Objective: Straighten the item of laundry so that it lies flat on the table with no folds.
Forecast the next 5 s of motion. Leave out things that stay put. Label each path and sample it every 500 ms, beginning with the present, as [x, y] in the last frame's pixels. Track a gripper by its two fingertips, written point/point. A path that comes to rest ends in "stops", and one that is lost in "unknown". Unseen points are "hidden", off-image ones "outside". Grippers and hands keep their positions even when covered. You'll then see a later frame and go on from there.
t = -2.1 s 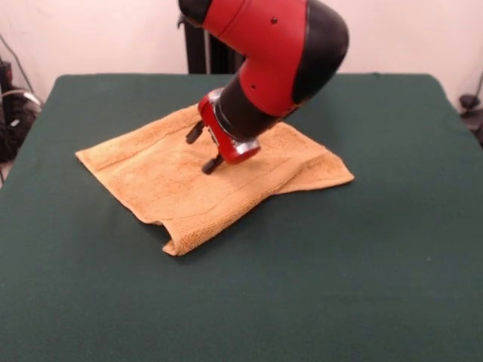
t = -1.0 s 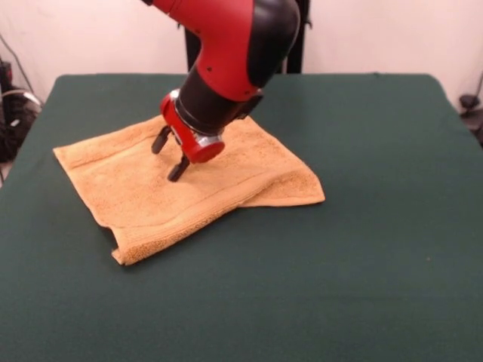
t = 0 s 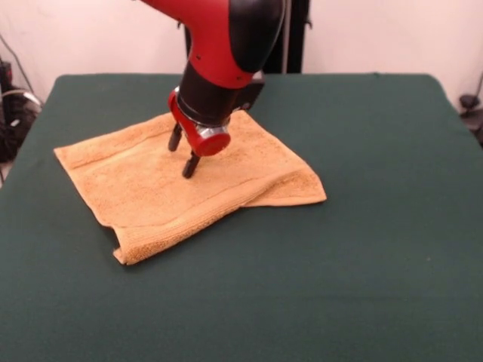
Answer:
orange towel: [182, 176] [183, 177] [184, 178] [185, 179] [185, 179] [185, 179] [185, 179] [185, 183] [185, 182] [189, 174] [184, 192]
gripper: [183, 173]/[173, 153] [195, 178]/[186, 159] [196, 180]/[186, 161] [199, 181]/[186, 164] [225, 172]/[206, 154] [221, 188]/[200, 169] [200, 231]/[180, 213] [206, 246]/[185, 229] [206, 247]/[185, 230] [197, 222]/[197, 222] [192, 237]/[191, 237]

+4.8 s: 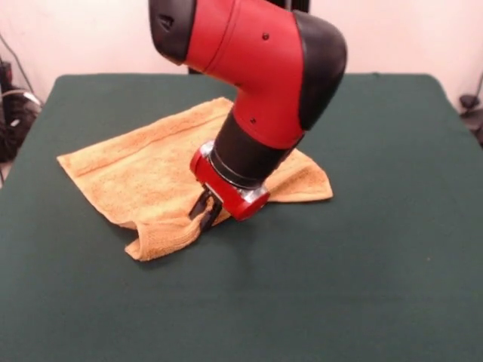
orange towel: [189, 176] [179, 208] [178, 220] [186, 221] [193, 221] [195, 232] [195, 233] [193, 225] stops
gripper: [197, 226]/[197, 225] [188, 263]/[188, 263] [208, 260]/[205, 260] [274, 233]/[248, 249] [300, 217]/[277, 236] [288, 277]/[260, 285] [281, 291]/[256, 278] [263, 264]/[242, 245] [259, 273]/[240, 252] [259, 275]/[240, 252] [259, 278]/[240, 253]

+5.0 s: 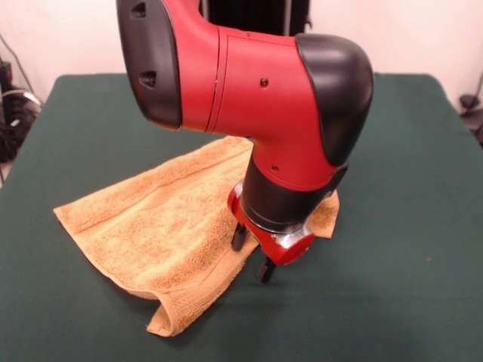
gripper: [259, 278]/[240, 254] [259, 279]/[240, 255] [259, 279]/[241, 255] [259, 279]/[240, 255] [261, 278]/[242, 253] [265, 226]/[247, 201] [262, 227]/[245, 201] [258, 272]/[238, 246] [265, 285]/[245, 260] [249, 292]/[230, 265] [234, 288]/[216, 261]

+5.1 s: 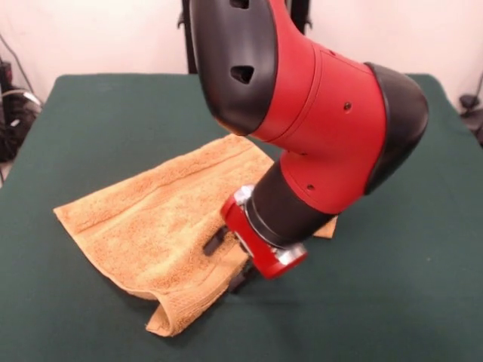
orange towel: [192, 226] [187, 214] [184, 217] [180, 225] [162, 273] [147, 290] [170, 286] [168, 296] [177, 294] stops
gripper: [227, 286]/[209, 258] [191, 263]/[176, 234] [180, 284]/[165, 255] [163, 288]/[163, 288] [128, 347]/[128, 347] [107, 343]/[107, 343] [180, 331]/[169, 336] [195, 353]/[166, 360] [211, 357]/[182, 357] [269, 320]/[234, 320] [226, 303]/[195, 300]

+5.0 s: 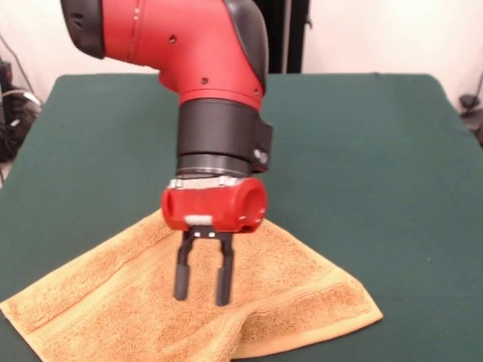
orange towel: [180, 293] [180, 289] [181, 286] [182, 284] [188, 275] [189, 260] [186, 245] [186, 240] stops
gripper: [214, 302]/[185, 297] [162, 268]/[150, 249] [162, 257]/[153, 234] [163, 255]/[155, 230] [169, 241]/[160, 217] [174, 219]/[165, 196] [177, 185]/[168, 163] [181, 163]/[173, 142] [179, 191]/[167, 170] [166, 252]/[150, 228] [153, 311]/[135, 284]

